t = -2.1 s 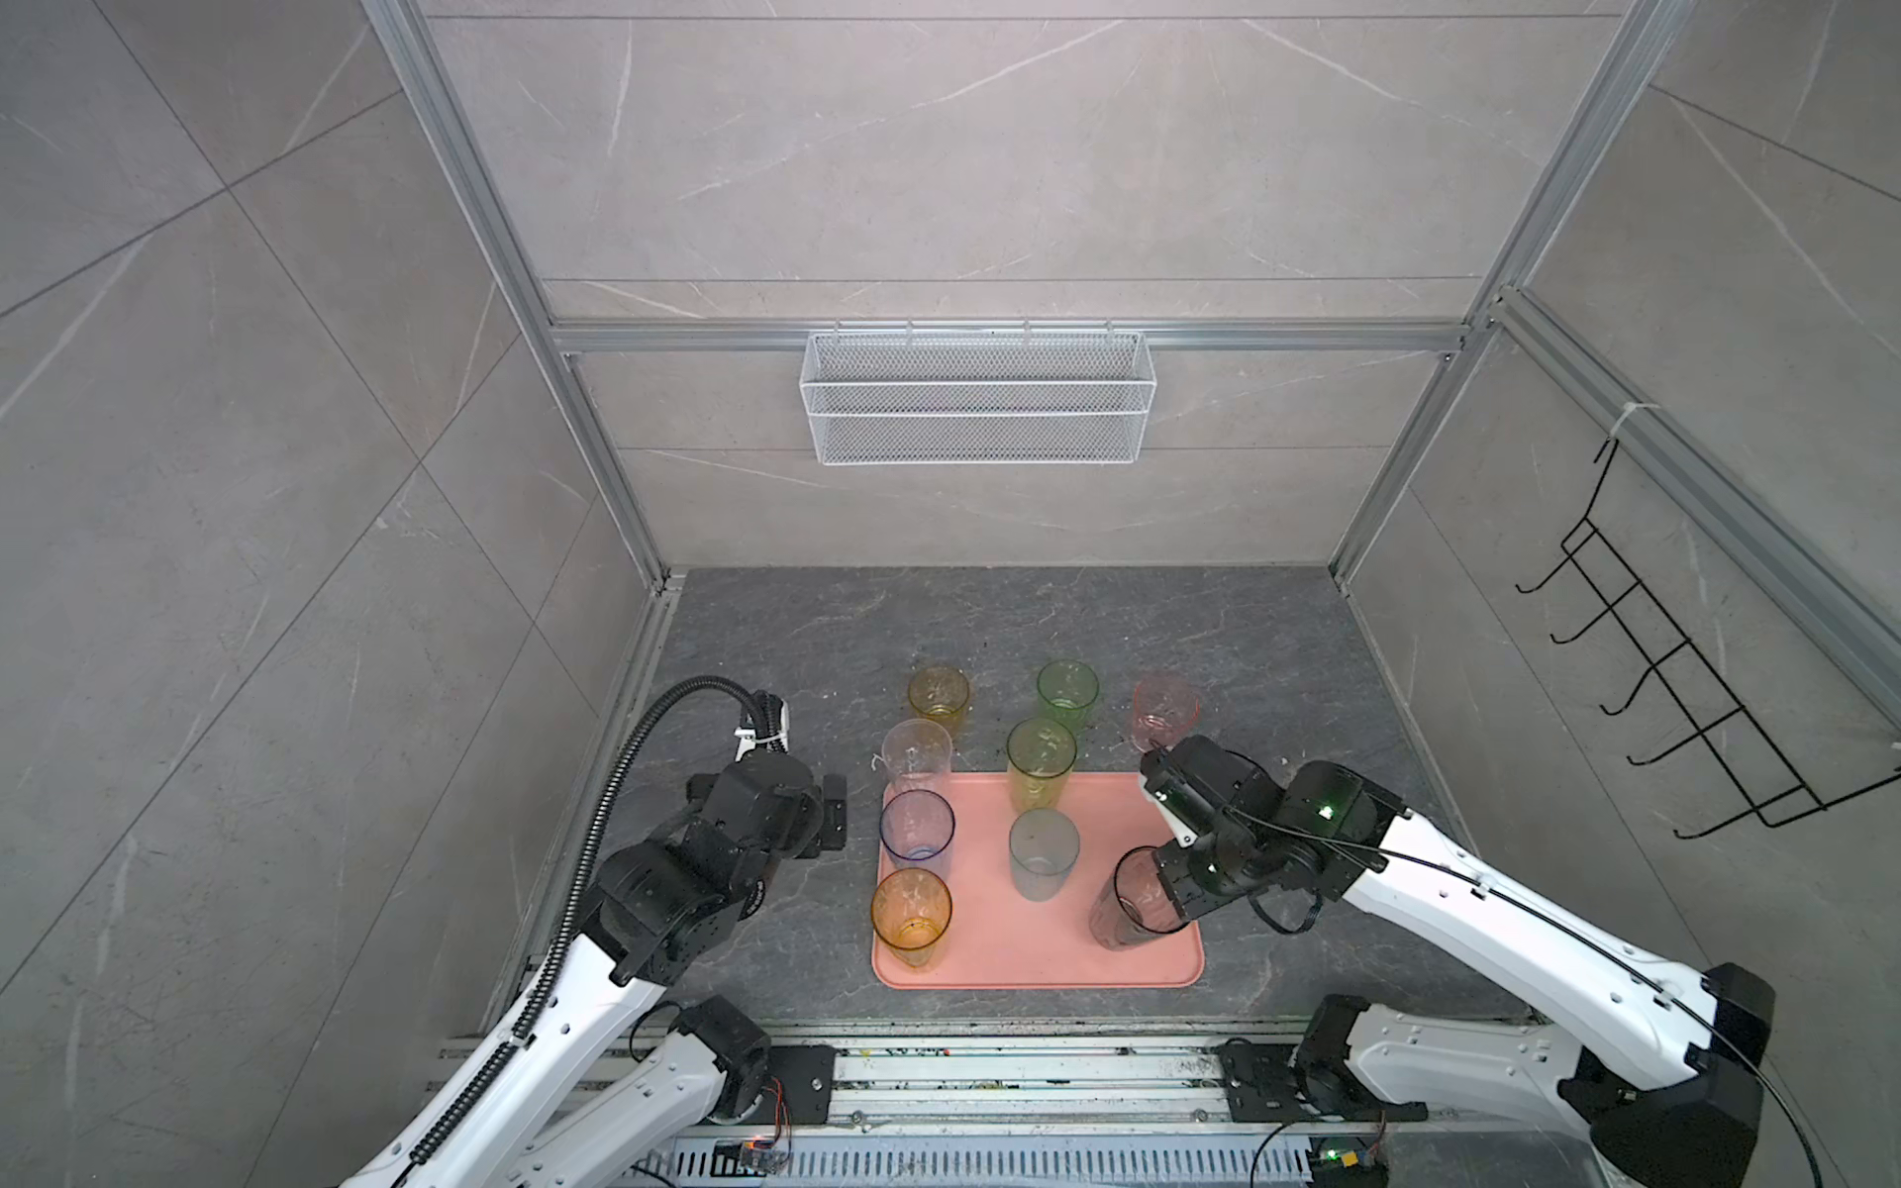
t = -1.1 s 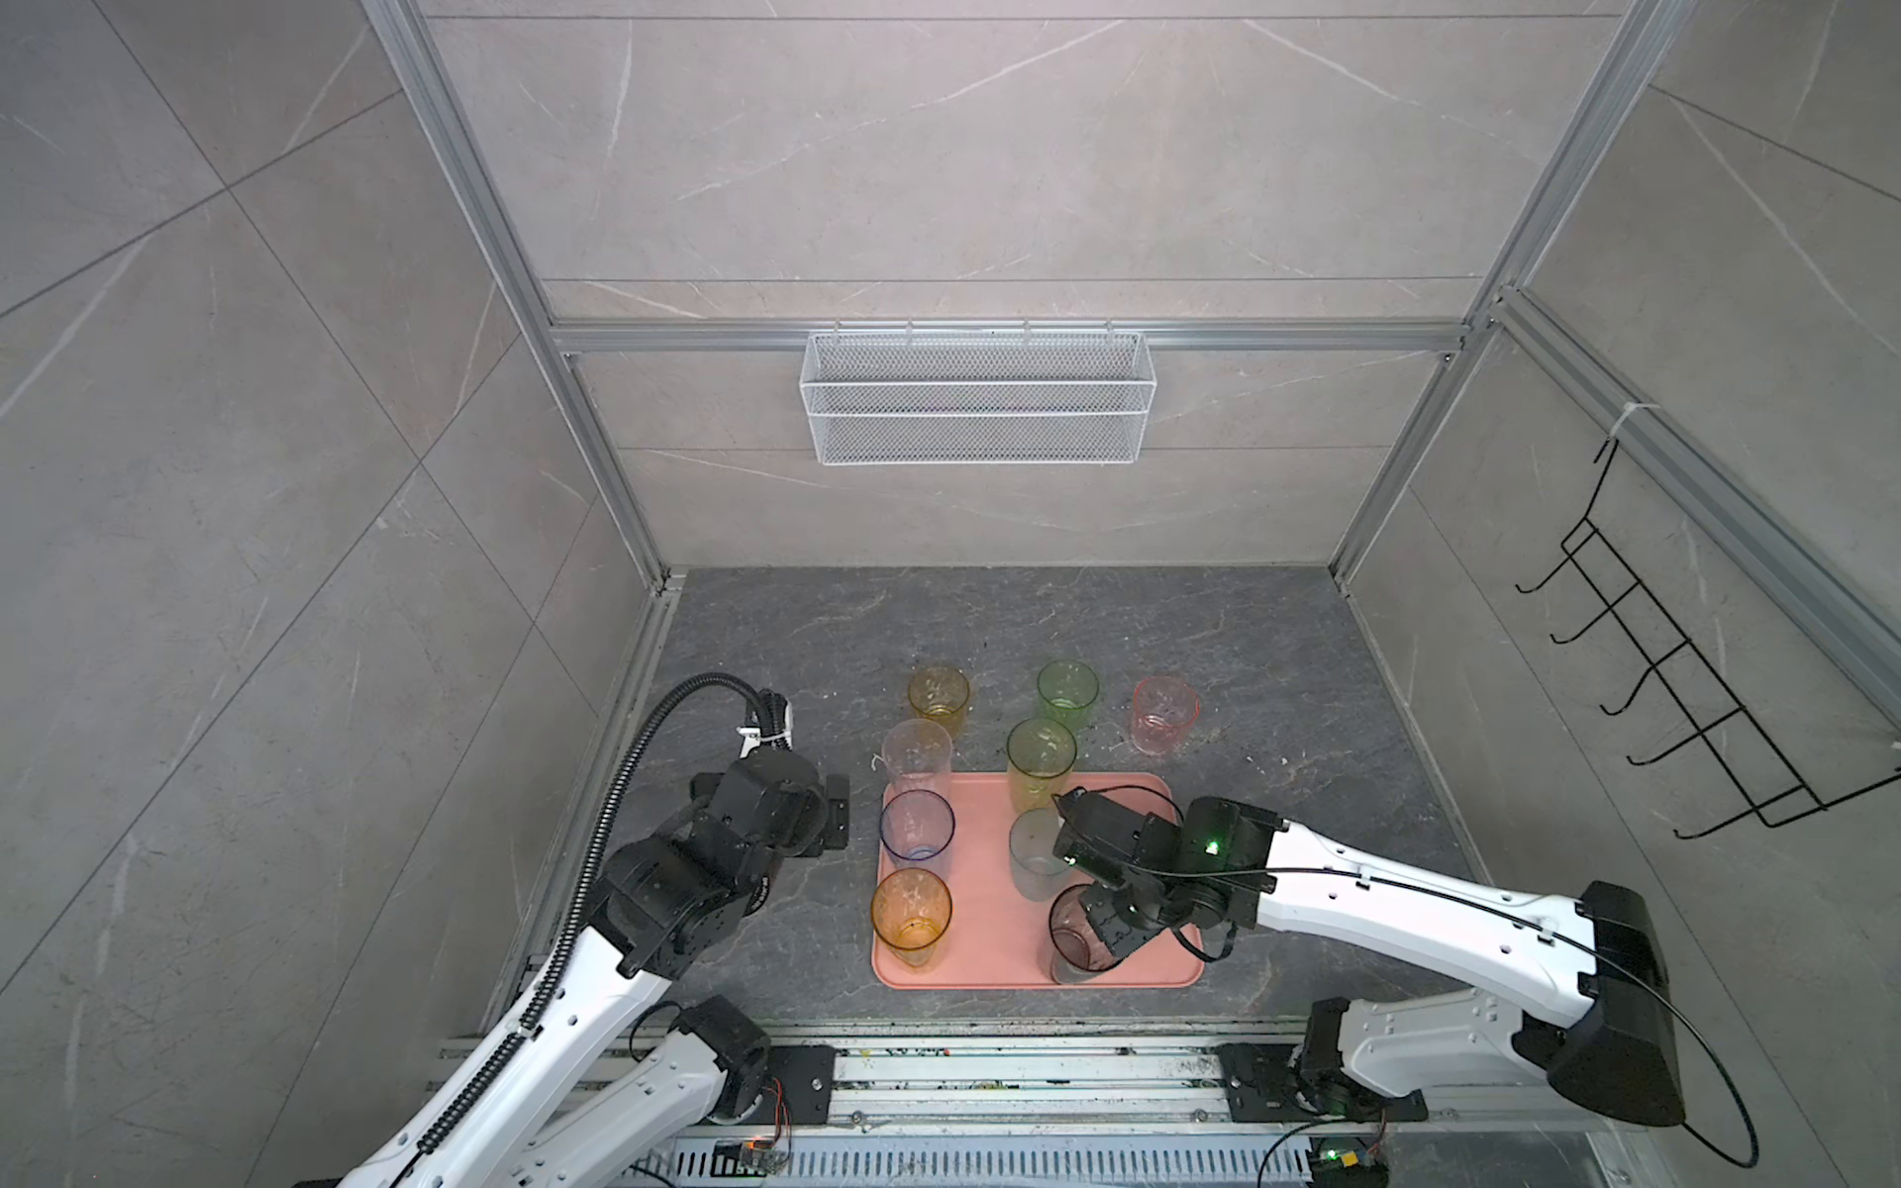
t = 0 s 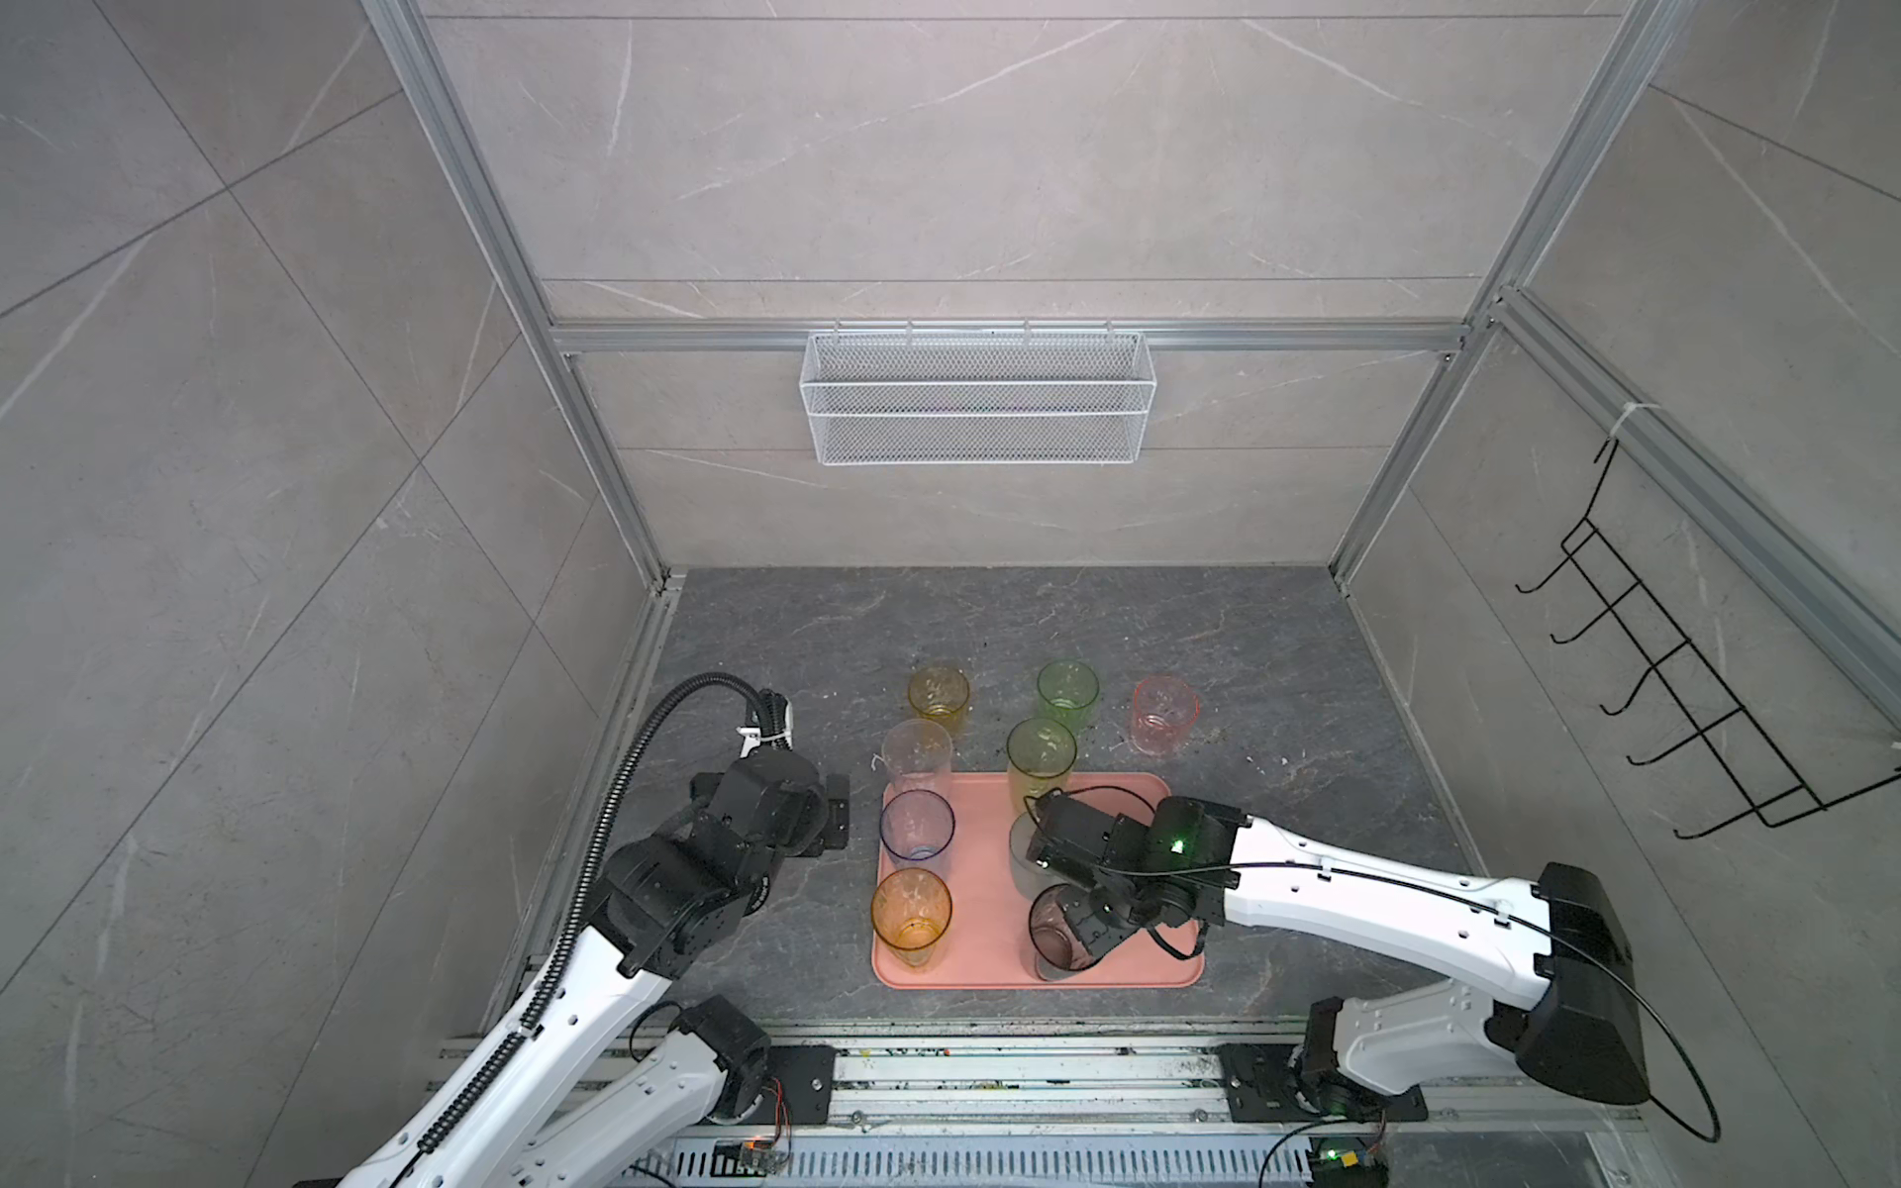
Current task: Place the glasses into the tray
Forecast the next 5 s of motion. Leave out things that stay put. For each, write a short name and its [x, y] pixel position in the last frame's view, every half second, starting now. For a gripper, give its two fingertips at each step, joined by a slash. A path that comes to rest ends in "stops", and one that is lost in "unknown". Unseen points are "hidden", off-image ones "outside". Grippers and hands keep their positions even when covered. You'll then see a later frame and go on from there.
left gripper: [838, 790]/[835, 835] [838, 790]/[835, 835] [837, 790]/[835, 835] [834, 790]/[831, 835] [830, 791]/[827, 836] [818, 796]/[815, 841] stops
right gripper: [1084, 924]/[1102, 939] [1075, 918]/[1099, 936] [1079, 904]/[1106, 926] [1097, 841]/[1122, 867] [1100, 767]/[1124, 797] [1045, 658]/[1068, 687] [990, 634]/[1010, 663] [955, 648]/[976, 674] [942, 653]/[966, 676] [946, 666]/[968, 685] [947, 673]/[965, 687]

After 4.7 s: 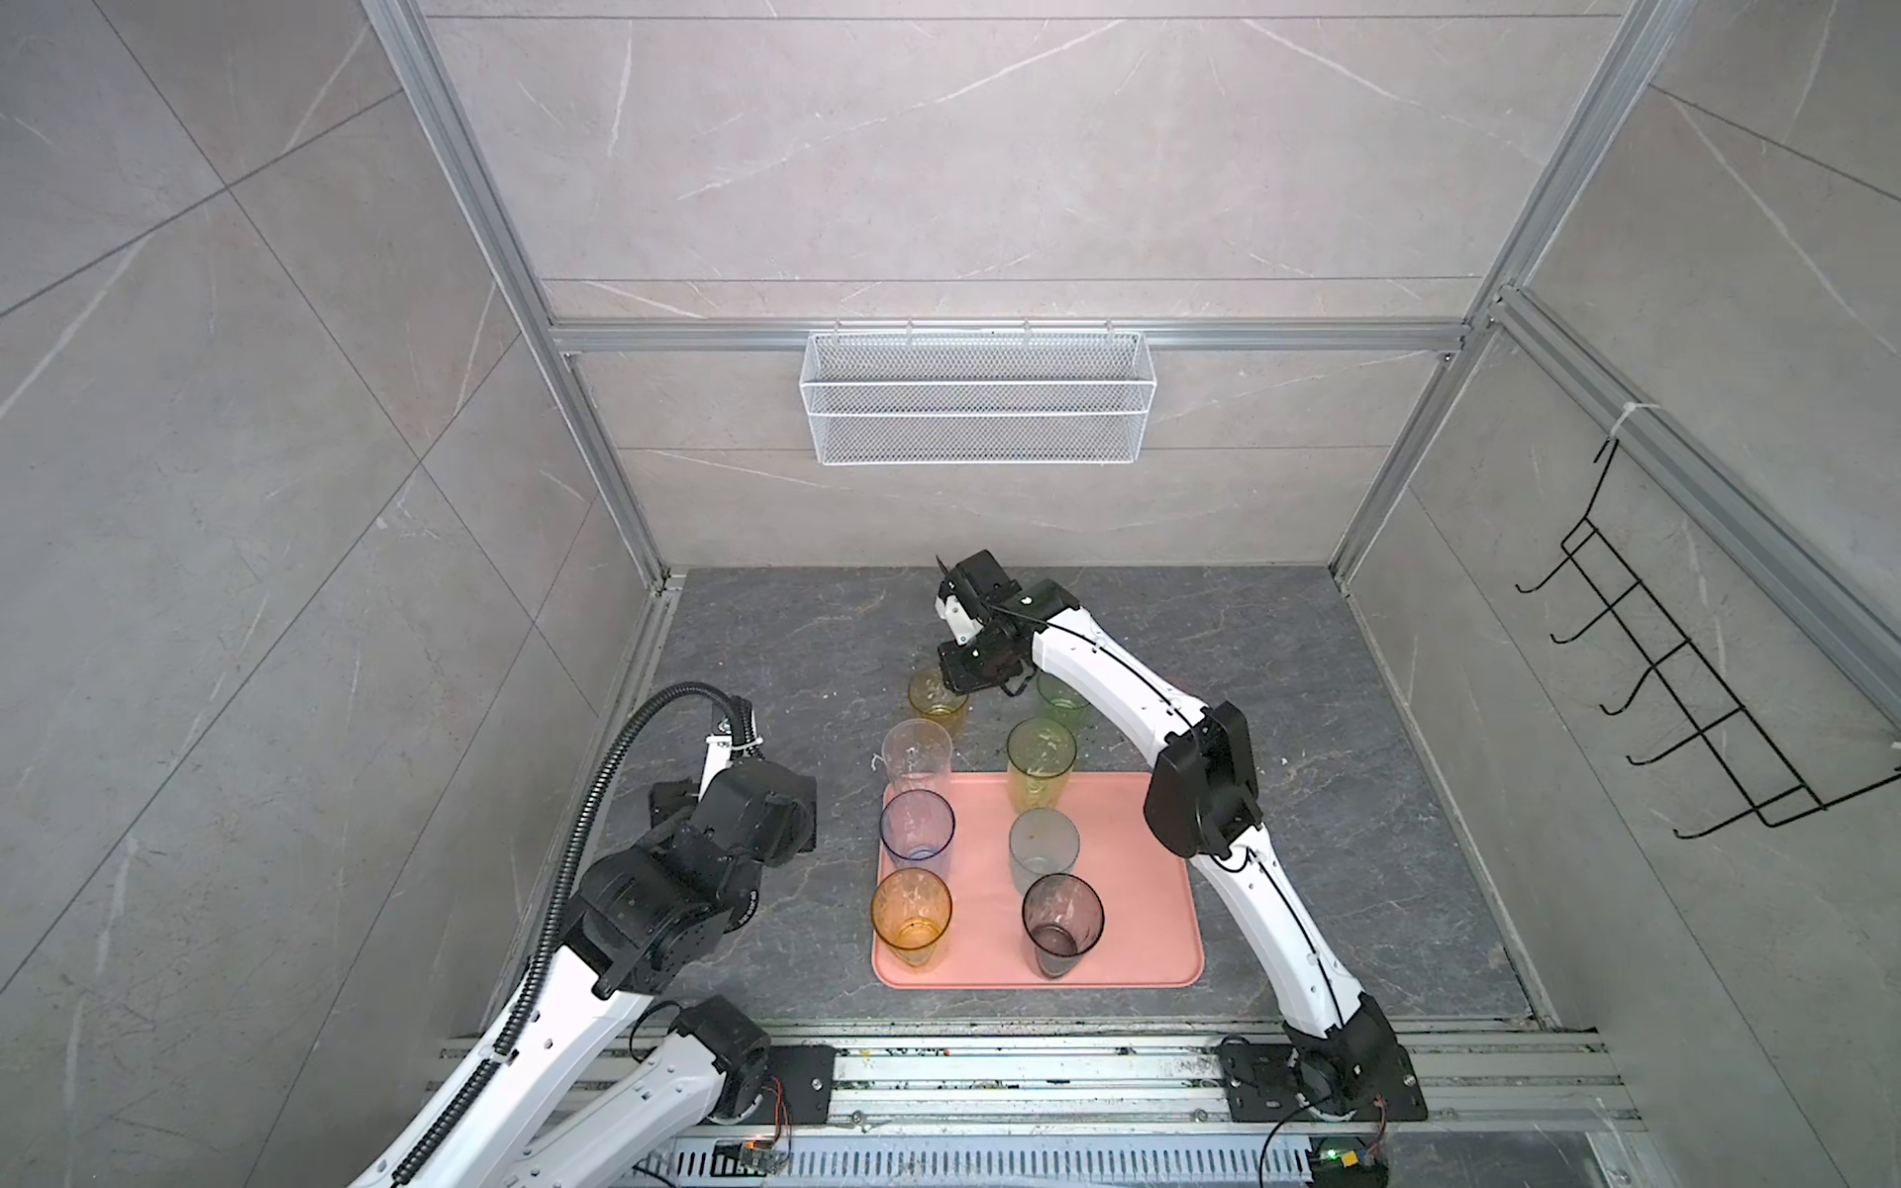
short amber glass: [939, 698] [930, 692] [933, 682] [945, 665] [976, 640] [1040, 640] [1101, 674] [1134, 714] [1140, 755] [1137, 774] [1135, 784]
right gripper: [947, 671]/[968, 689] [947, 674]/[962, 686] [948, 664]/[963, 679] [962, 647]/[974, 662] [994, 624]/[1006, 639] [1060, 630]/[1072, 643] [1122, 663]/[1134, 677] [1154, 704]/[1166, 718] [1158, 748]/[1170, 761] [1154, 768]/[1166, 779] [1152, 778]/[1164, 787]

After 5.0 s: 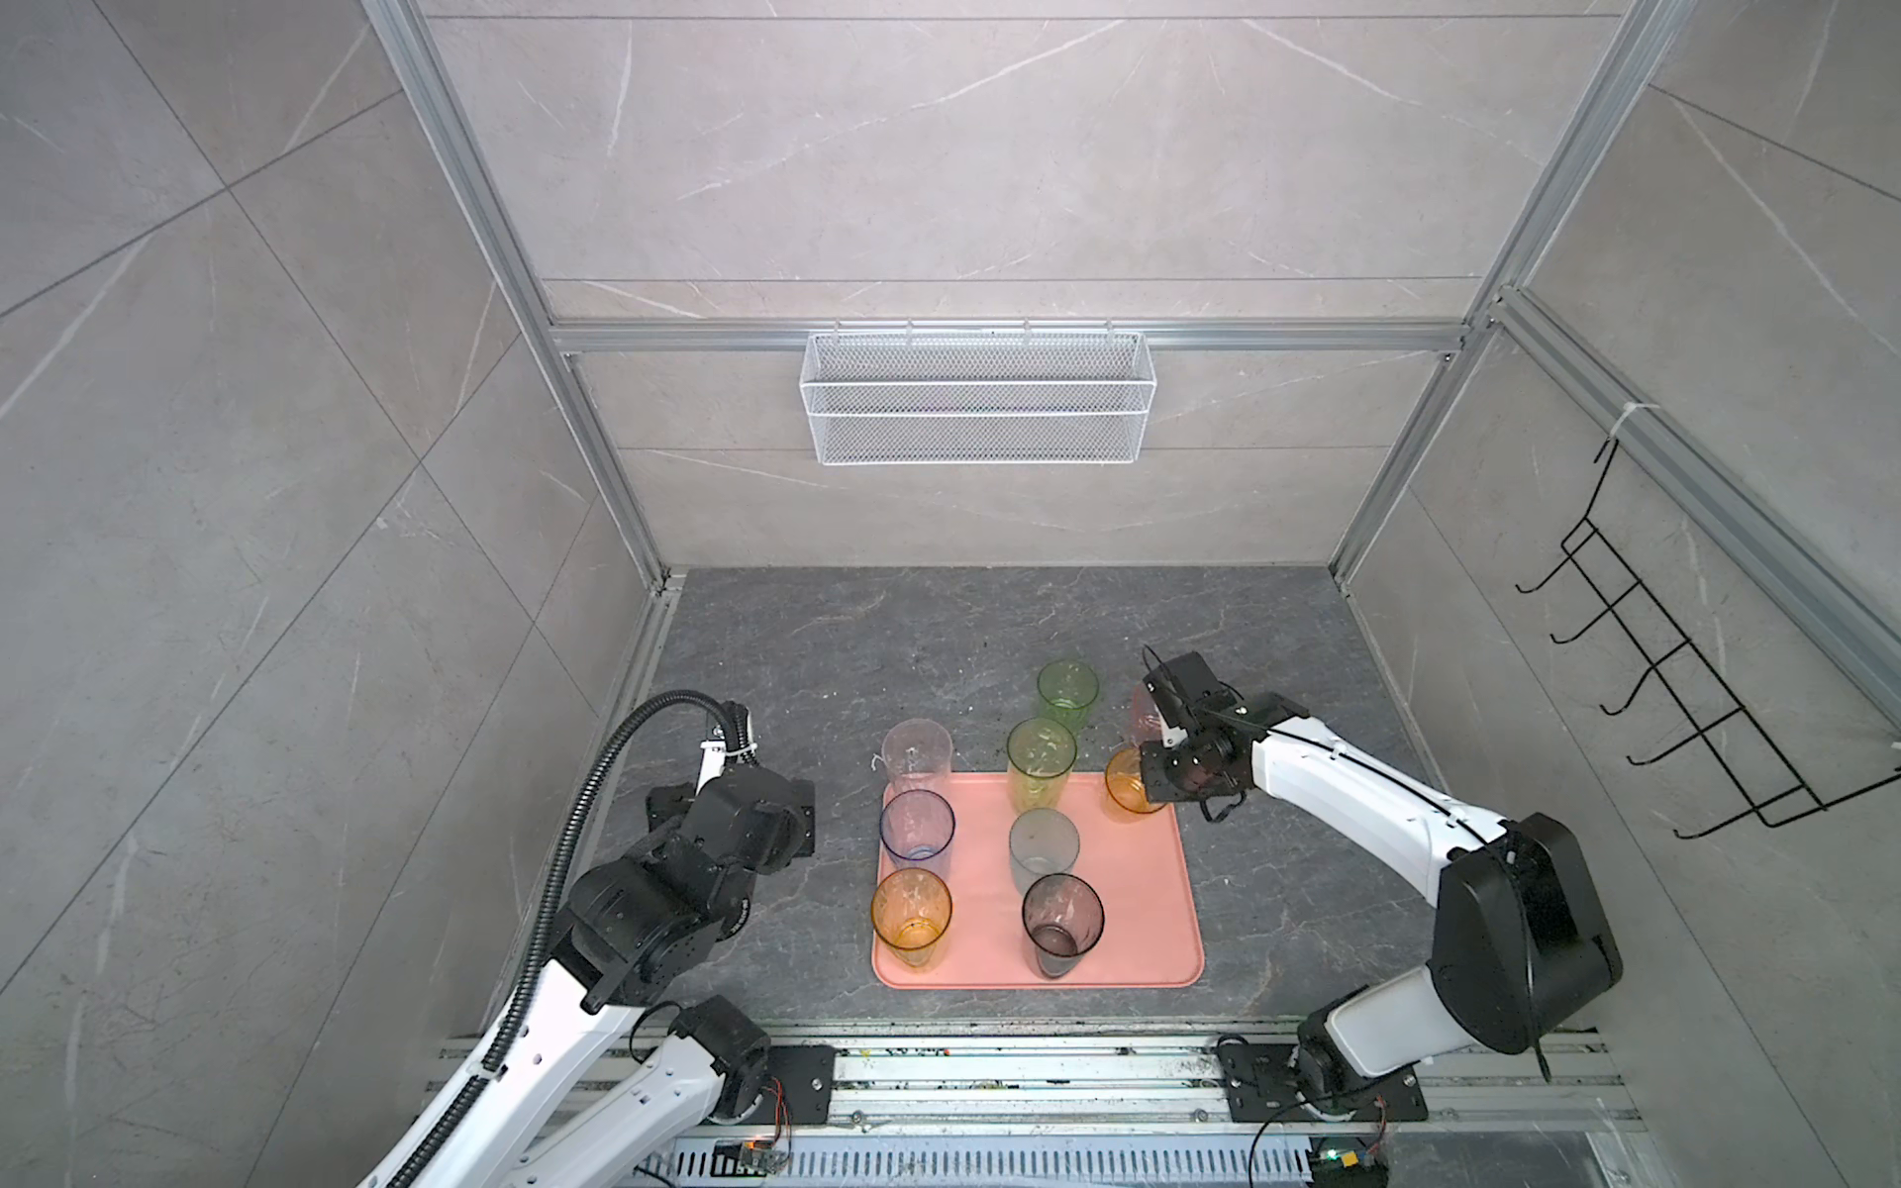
right gripper: [1152, 778]/[1164, 787] [1148, 775]/[1163, 787] [1144, 772]/[1167, 785] [1145, 735]/[1169, 750] [1136, 688]/[1159, 702] [1114, 665]/[1137, 680] [1090, 667]/[1114, 681] [1078, 672]/[1101, 685] [1072, 677]/[1094, 689] stops

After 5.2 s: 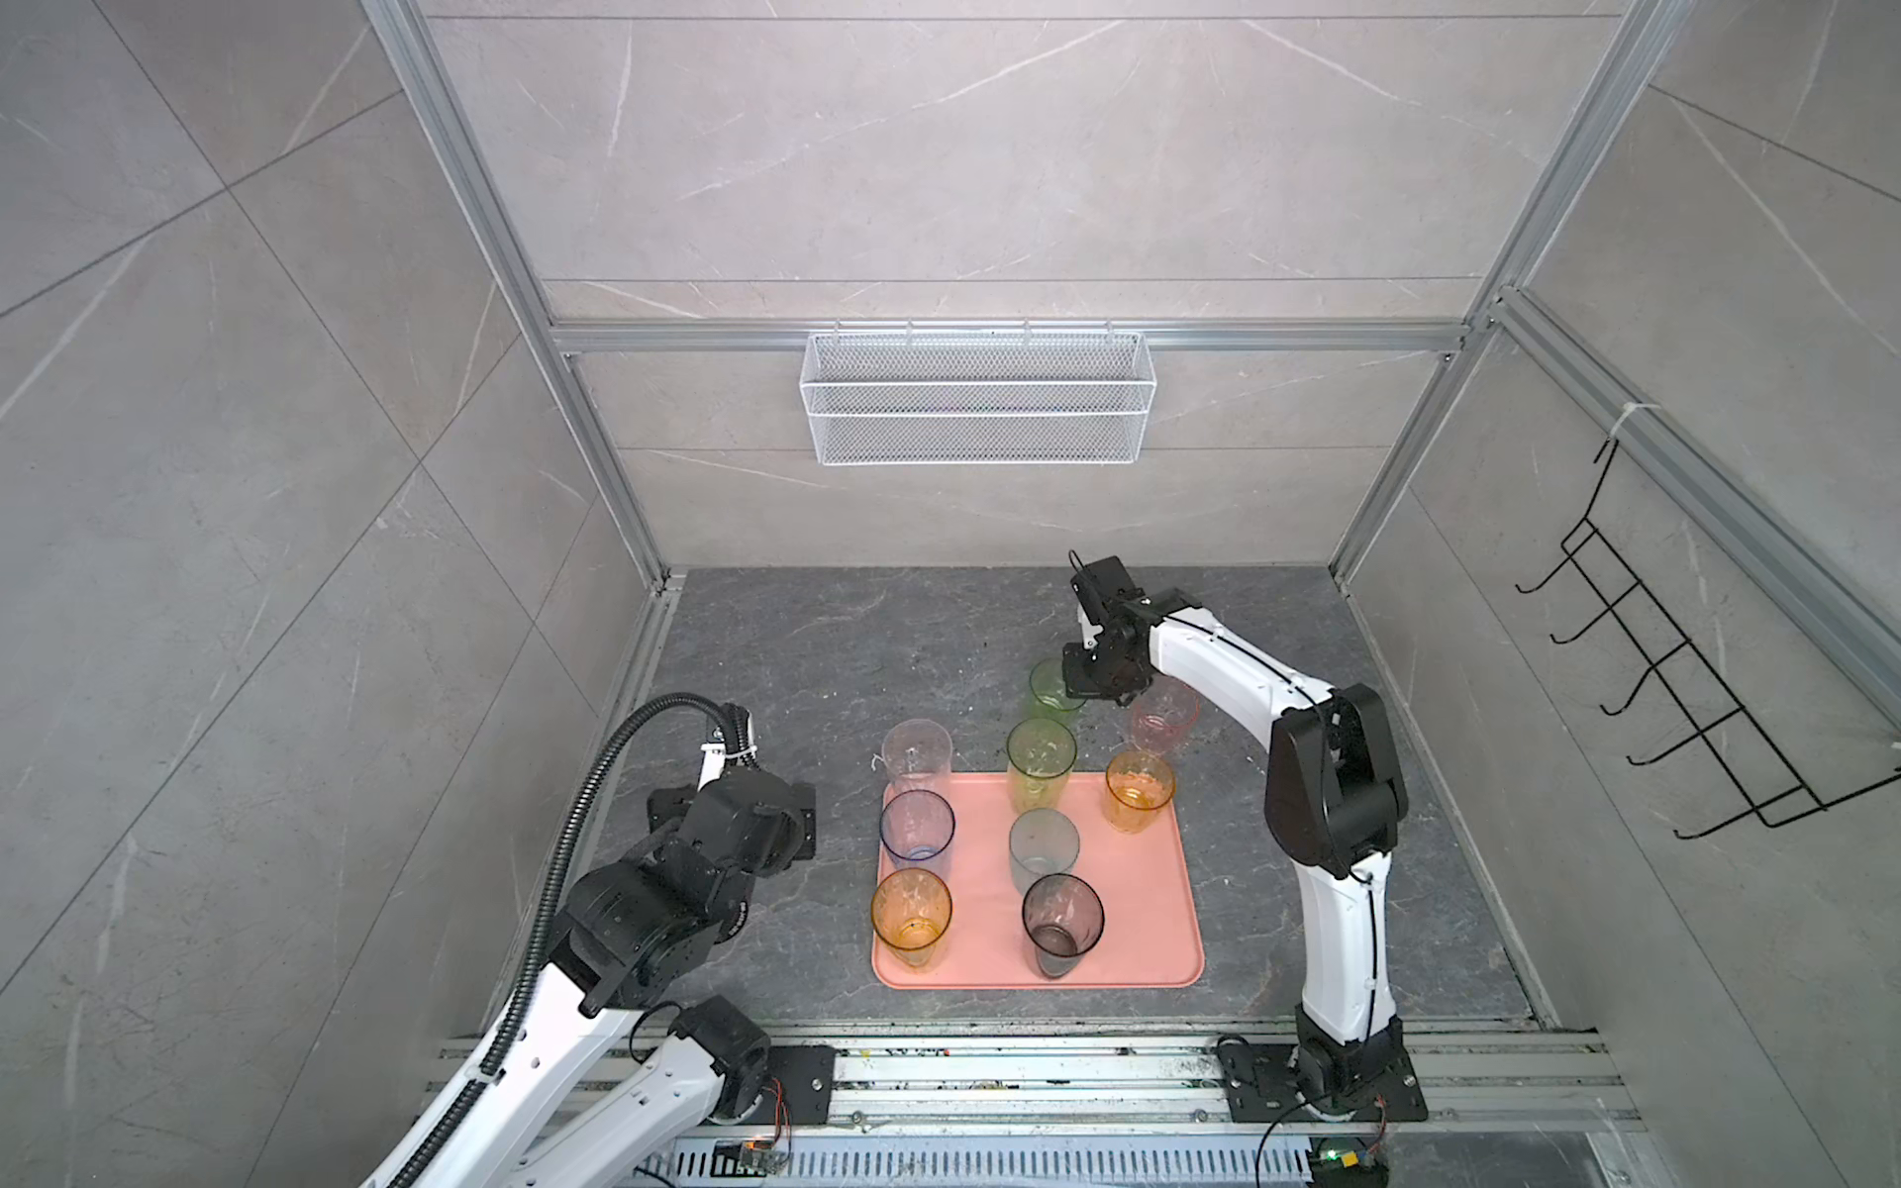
short green glass: [1058, 695] [1075, 665] [1118, 684] [1148, 722] [1157, 788] [1154, 835] [1145, 851] stops
right gripper: [1072, 680]/[1084, 689] [1093, 650]/[1105, 659] [1141, 671]/[1153, 682] [1176, 709]/[1188, 721] [1185, 775]/[1197, 786] [1179, 824]/[1191, 836] [1166, 844]/[1178, 856] [1164, 846]/[1176, 858] [1162, 846]/[1174, 858] stops

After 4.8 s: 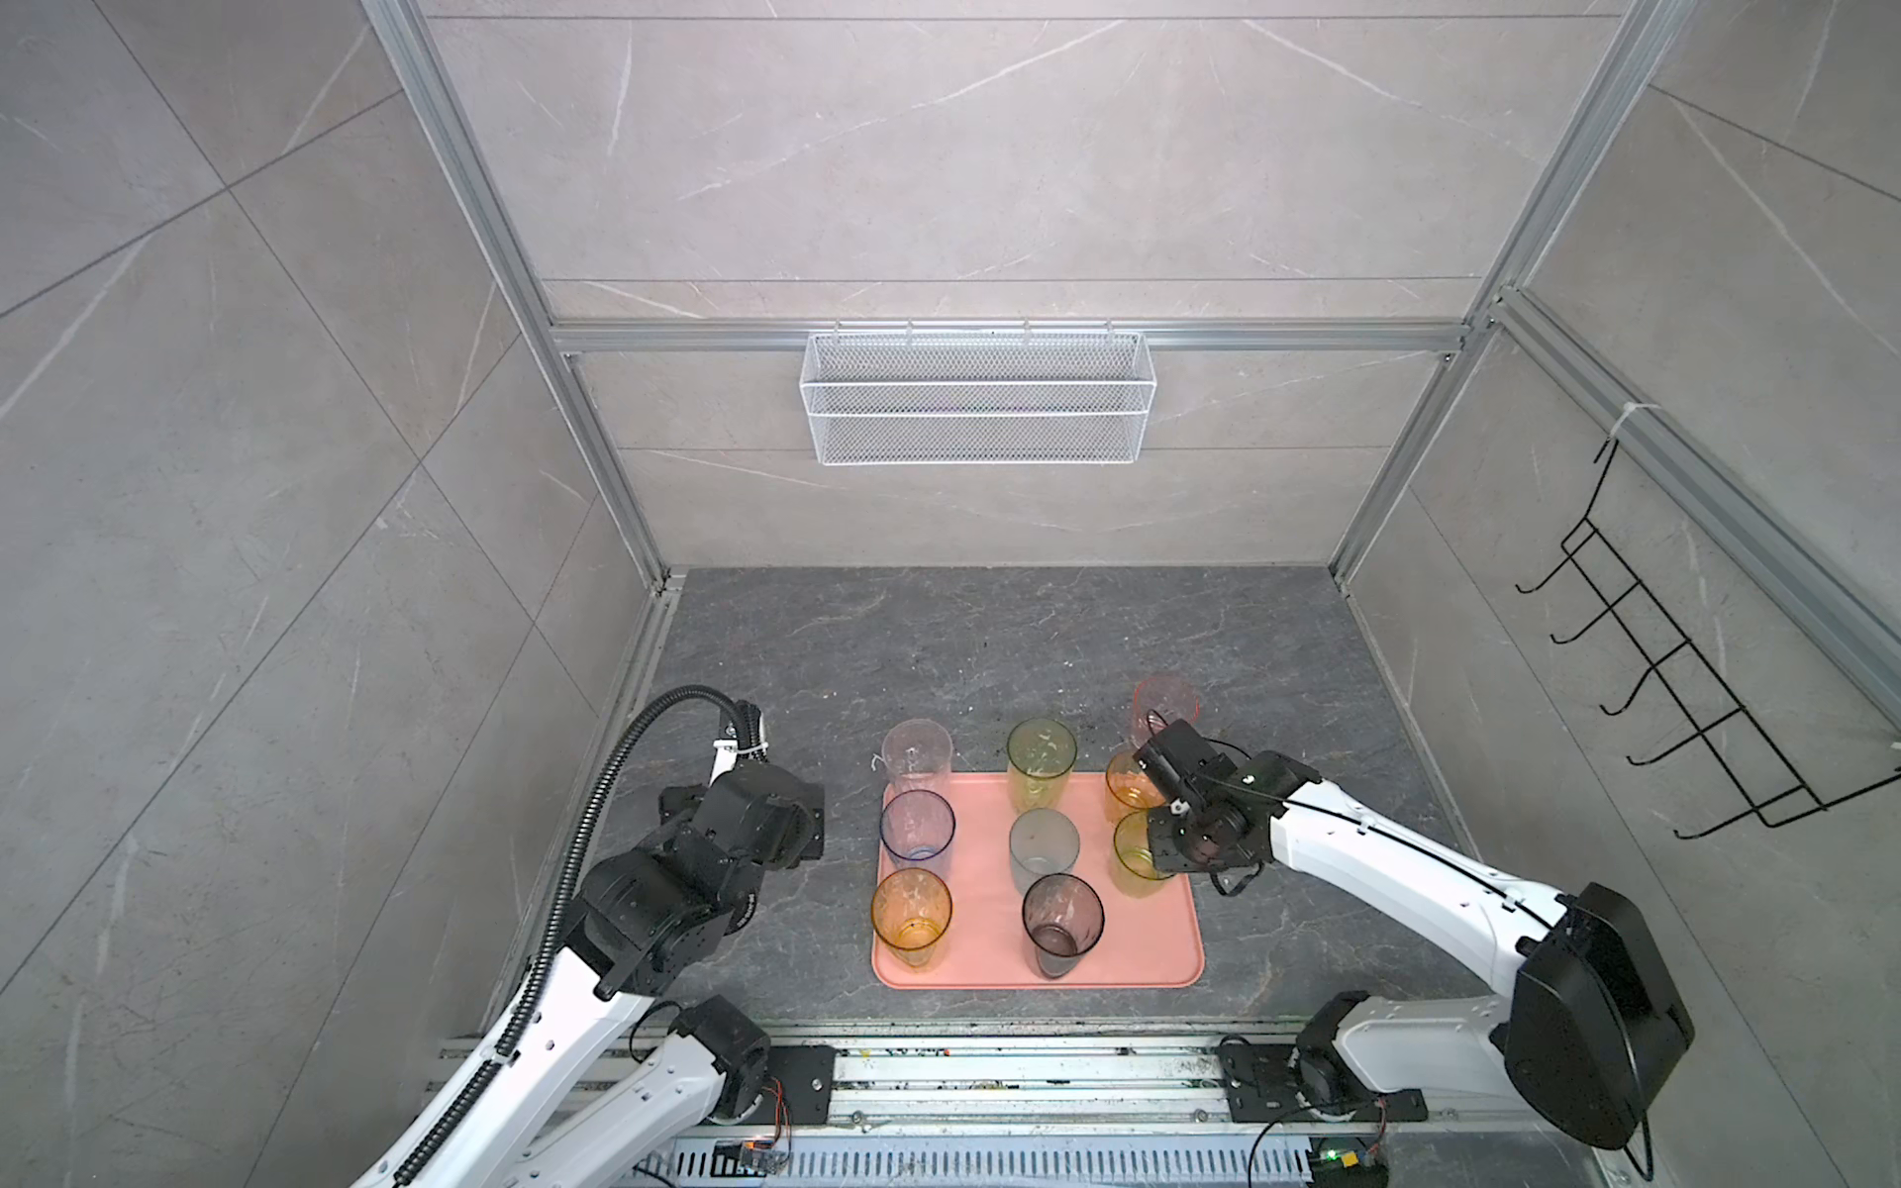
short pink glass: [1161, 710] [1161, 710] [1161, 710] [1161, 710] [1161, 710] [1161, 710] [1161, 710] [1160, 710] [1155, 712] [1171, 709] [1206, 722]
right gripper: [1155, 846]/[1179, 858] [1158, 811]/[1182, 826] [1162, 775]/[1186, 789] [1166, 740]/[1190, 752] [1170, 704]/[1194, 716] [1170, 706]/[1194, 717] [1170, 707]/[1193, 719] [1170, 707]/[1187, 718] [1173, 706]/[1185, 715] [1193, 703]/[1204, 715] [1230, 713]/[1242, 725]

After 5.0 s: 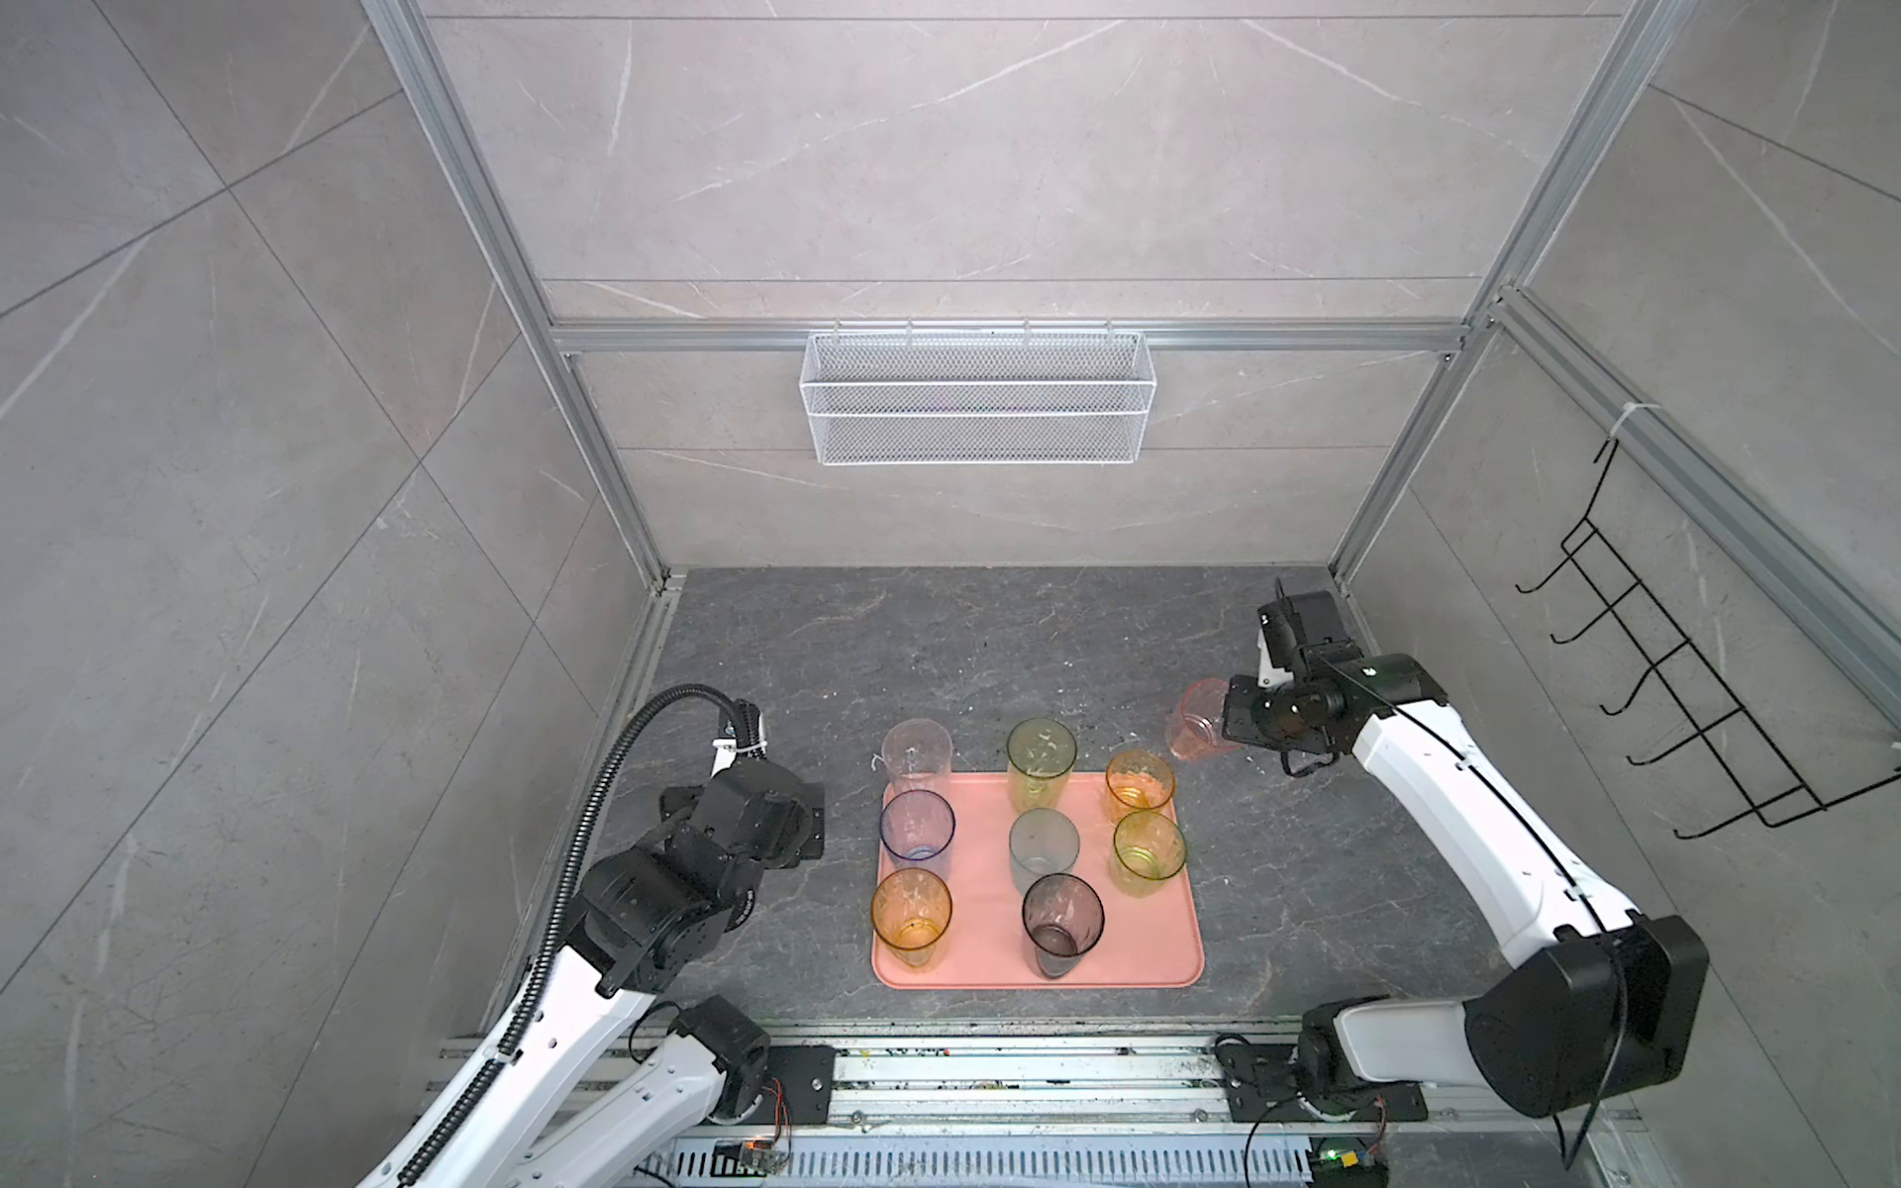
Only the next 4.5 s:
short pink glass: [1206, 722] [1205, 783] [1204, 845] [1194, 906] [1171, 935] stops
right gripper: [1230, 713]/[1242, 725] [1233, 773]/[1245, 786] [1237, 834]/[1248, 848] [1224, 895]/[1237, 909] [1191, 930]/[1206, 941] [1177, 936]/[1192, 947] [1176, 934]/[1193, 946] [1175, 927]/[1193, 939] [1172, 917]/[1192, 930] [1169, 907]/[1192, 921]

